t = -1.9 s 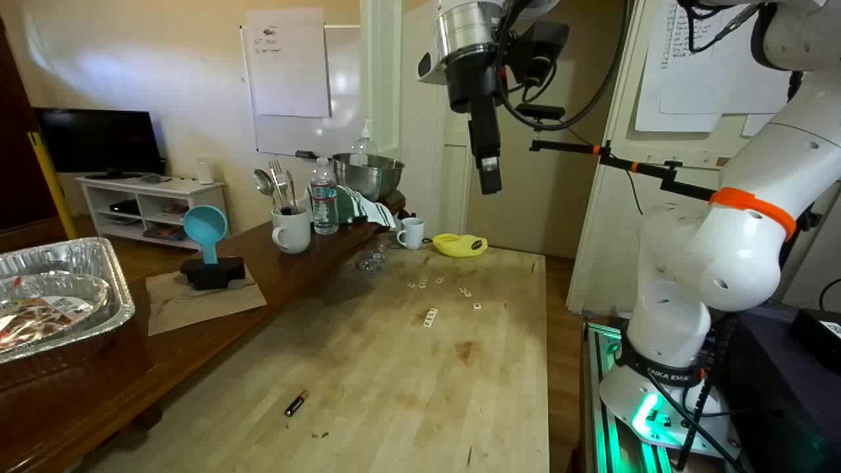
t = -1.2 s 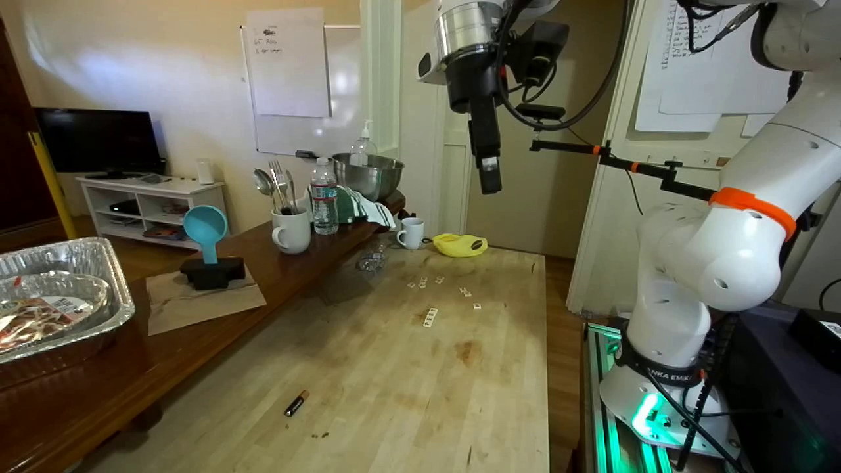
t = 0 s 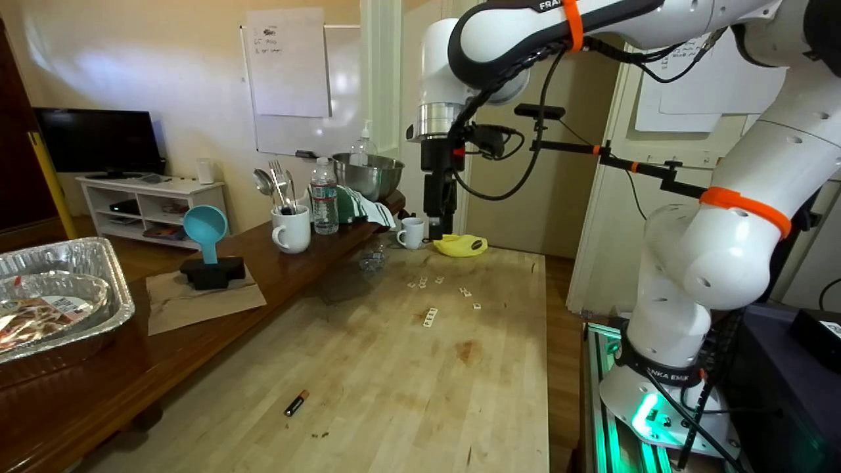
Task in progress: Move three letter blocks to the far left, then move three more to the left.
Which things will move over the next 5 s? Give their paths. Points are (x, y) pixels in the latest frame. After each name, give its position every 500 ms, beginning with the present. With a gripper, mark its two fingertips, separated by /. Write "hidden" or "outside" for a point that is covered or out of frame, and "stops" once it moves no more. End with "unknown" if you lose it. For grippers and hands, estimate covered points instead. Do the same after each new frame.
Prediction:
gripper: (447, 234)/(438, 240) (448, 239)/(438, 245) (448, 239)/(438, 245) (442, 248)/(430, 255) (441, 255)/(429, 265) (451, 263)/(442, 276) (452, 281)/(448, 290) (449, 292)/(446, 300) (447, 293)/(442, 309) (443, 307)/(440, 315) (435, 314)/(435, 315)

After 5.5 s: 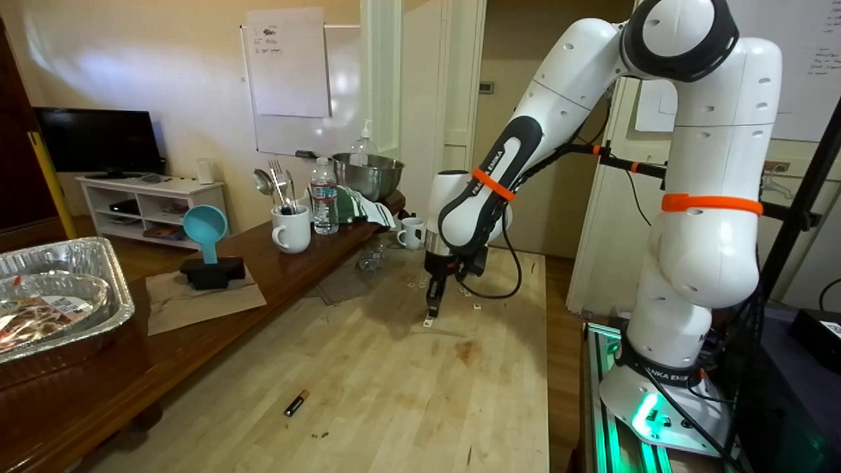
white letter tile: (427, 325) (427, 325) (427, 325) (426, 328) (424, 333) (422, 338) (420, 344) (416, 354) (414, 364) stops
white letter tile: (430, 319) (430, 319) (429, 320) (427, 322) (425, 328) (423, 333) (422, 339) (419, 349) (418, 358) stops
white letter tile: (431, 315) (431, 315) (431, 316) (428, 317) (427, 322) (426, 328) (424, 334) (422, 344) (420, 352) stops
gripper: (433, 316)/(433, 316) (432, 314)/(432, 315) (432, 316)/(432, 316) (427, 317)/(427, 317) (427, 321)/(427, 321) (428, 326)/(428, 327) (425, 333)/(425, 333) (423, 343)/(423, 343) (421, 353)/(421, 354) (419, 343)/(419, 343) (413, 293)/(413, 293)

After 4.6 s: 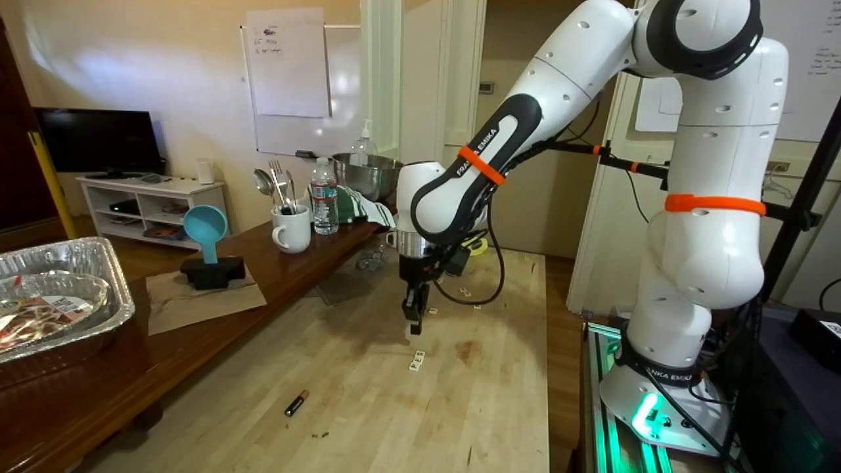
gripper: (417, 334)/(417, 334) (413, 286)/(413, 286) (426, 267)/(426, 267) (428, 267)/(428, 267) (424, 263)/(424, 263) (428, 269)/(428, 269) (426, 273)/(426, 273) (426, 280)/(427, 280) (423, 284)/(423, 284) (422, 285)/(422, 285) (418, 289)/(418, 289)

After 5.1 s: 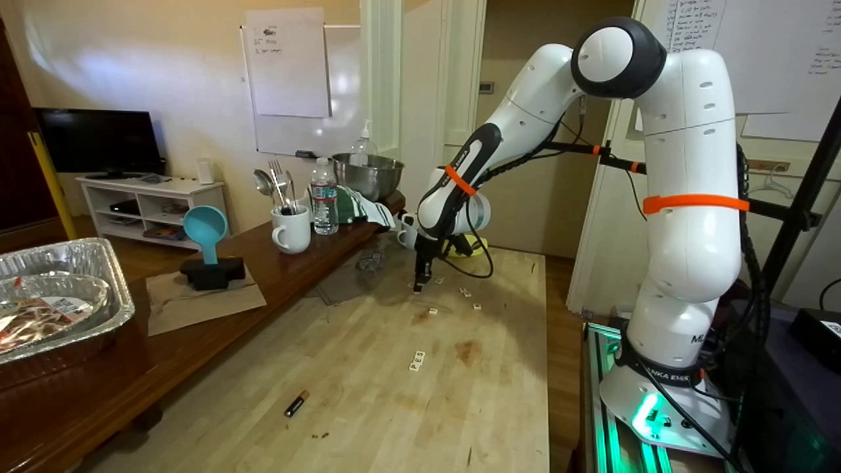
white letter tile: (417, 290) (414, 299) (418, 312) (425, 322) stops
gripper: (417, 291)/(417, 291) (414, 299)/(414, 299) (417, 311)/(417, 311) (425, 322)/(425, 322) (428, 322)/(428, 322) (429, 319)/(429, 320) (416, 302)/(416, 302) (413, 271)/(413, 271) (421, 261)/(420, 261) (427, 268)/(427, 268) (424, 272)/(424, 272)

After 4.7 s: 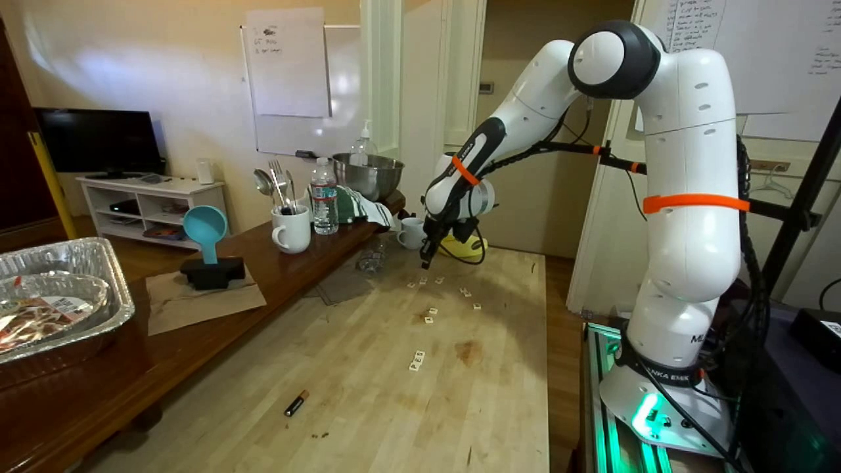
white letter tile: (423, 280) (423, 280) (424, 281) (430, 286) (435, 292) (440, 298) (445, 306) (448, 313) (446, 317) (443, 318) (437, 316)
gripper: (425, 268)/(425, 268) (423, 275)/(423, 275) (423, 277)/(423, 277) (428, 280)/(428, 280) (436, 288)/(436, 288) (438, 296)/(438, 296) (443, 304)/(443, 305) (446, 311)/(446, 311) (445, 314)/(445, 314) (441, 315)/(441, 316) (435, 313)/(435, 313)

